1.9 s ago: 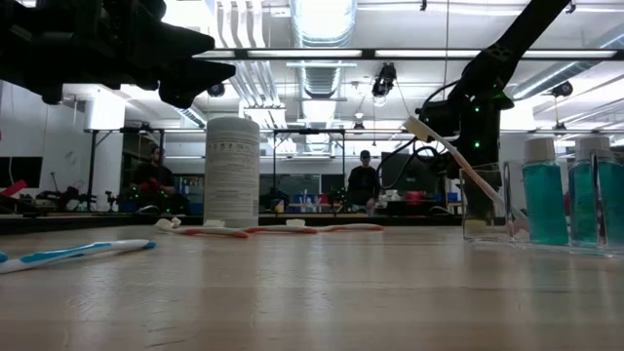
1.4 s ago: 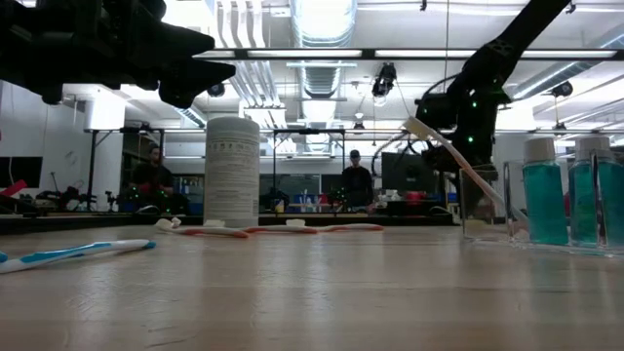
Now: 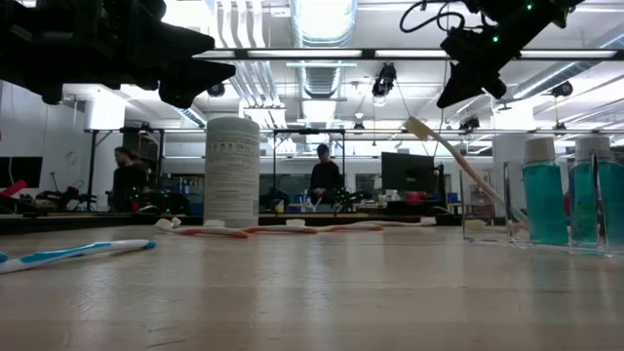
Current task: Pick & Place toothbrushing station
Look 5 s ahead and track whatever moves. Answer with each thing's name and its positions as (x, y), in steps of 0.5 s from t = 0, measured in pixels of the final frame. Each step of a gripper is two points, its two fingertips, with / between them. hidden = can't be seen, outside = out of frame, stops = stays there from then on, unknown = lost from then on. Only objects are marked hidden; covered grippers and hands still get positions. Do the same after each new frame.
robot's right gripper: (438, 107)/(439, 108) (432, 124)/(434, 125) (418, 134)/(422, 135) (421, 176)/(427, 178) (423, 189)/(427, 190) (429, 198)/(431, 198) (428, 208)/(429, 207) (427, 215)/(429, 214) (432, 223)/(434, 222) stops

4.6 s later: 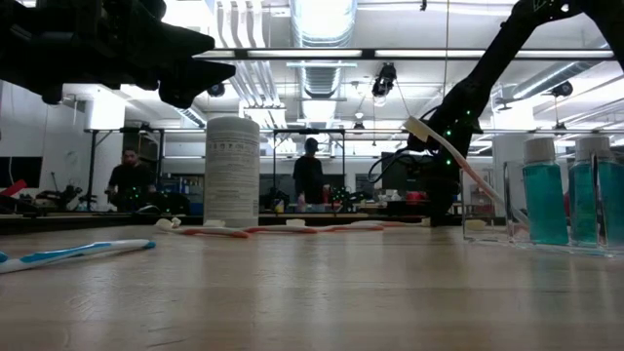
orange and white toothbrush: (391, 223) (391, 222) (390, 220) (391, 216) (397, 208) (407, 202) (417, 201) (420, 198) (424, 179) (438, 169) (459, 184)
robot's right gripper: (433, 227)/(434, 226) (433, 226)/(434, 226) (433, 225)/(433, 225) (431, 210)/(431, 210) (437, 195)/(437, 195) (447, 183)/(447, 183) (456, 180)/(456, 180) (461, 177)/(461, 177) (463, 161)/(464, 161) (492, 157)/(492, 157) (513, 188)/(513, 188)

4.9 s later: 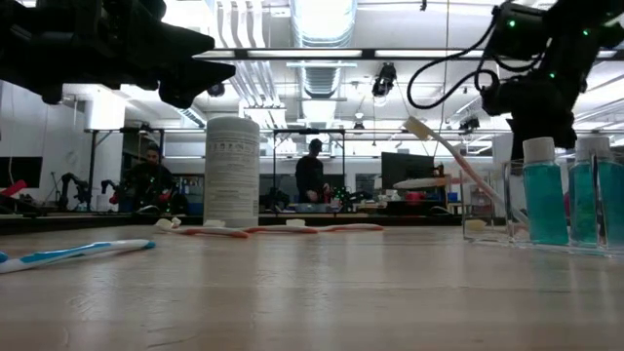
orange and white toothbrush: (460, 180) (455, 196) (449, 212) (445, 225) (445, 224) (446, 227) stops
robot's right gripper: (514, 177)/(514, 177) (506, 222)/(507, 222) (498, 236)/(499, 236) (507, 236)/(507, 236) (510, 238)/(510, 238) (507, 234)/(509, 236) (503, 227)/(507, 230) (485, 191)/(492, 198) (488, 175)/(494, 179) (497, 179)/(500, 183) (507, 198)/(510, 203)

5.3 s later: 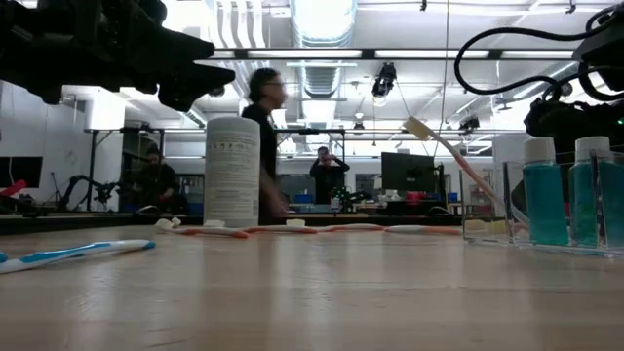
orange and white toothbrush: (445, 230) (445, 230) (445, 230) (445, 230) (445, 230) (445, 230) (445, 230) (445, 230) (448, 228) (454, 224) (453, 212)
orange toothbrush with yellowish bristles: (468, 173) (465, 172) (462, 171) (461, 171) (460, 171) (460, 171) (460, 171) (457, 170) (454, 169) stops
blue mouthwash bottle: (544, 192) (541, 192) (538, 191) (536, 191) stops
blue mouthwash bottle: (597, 192) (593, 192) (589, 192) stops
robot's right gripper: (509, 203)/(513, 209) (506, 204)/(511, 209) (505, 212)/(511, 216) (500, 210)/(507, 215) (511, 214)/(520, 221) (506, 208)/(512, 211) (497, 212)/(507, 218) (496, 226)/(506, 231) (500, 233)/(505, 235) (502, 234)/(502, 234) (497, 221)/(497, 221)

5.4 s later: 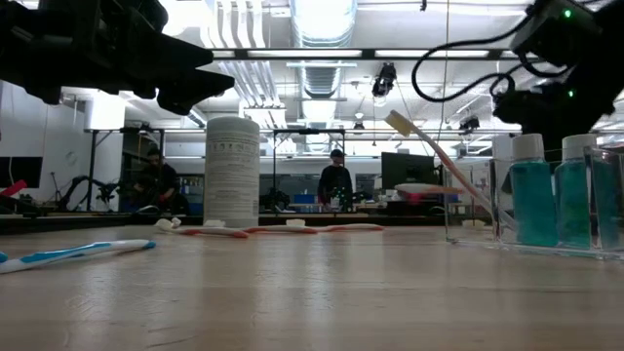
orange and white toothbrush: (455, 190) (484, 120) (506, 73) (527, 57) (575, 73) (560, 98) (547, 132) (527, 151) (503, 159) stops
blue mouthwash bottle: (532, 190) (532, 190) (532, 190) (532, 190) (532, 190) (532, 190) (532, 190) (534, 191) (522, 191) (515, 192) (509, 192)
blue mouthwash bottle: (585, 192) (585, 192) (585, 192) (585, 192) (585, 192) (585, 192) (585, 192) (588, 192) (572, 192) (566, 192) (560, 192)
robot's right gripper: (506, 192)/(507, 192) (544, 102)/(544, 102) (577, 27)/(577, 27) outside outside outside (618, 51)/(618, 52) (583, 70)/(583, 70) (546, 84)/(546, 84) (538, 89)/(538, 89) (533, 84)/(538, 90)

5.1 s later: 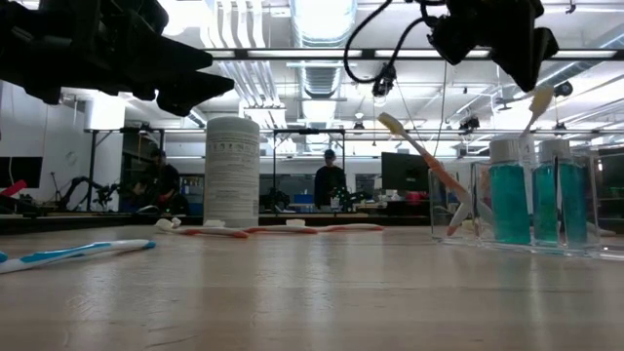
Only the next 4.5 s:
robot's right gripper: (525, 80)/(531, 87) (483, 86)/(488, 87) (460, 71)/(465, 72) (481, 119)/(488, 120) (470, 153)/(478, 154) (450, 182)/(457, 184) (459, 206)/(464, 208) (471, 219)/(476, 220) (473, 224)/(479, 226) (467, 232)/(472, 233)

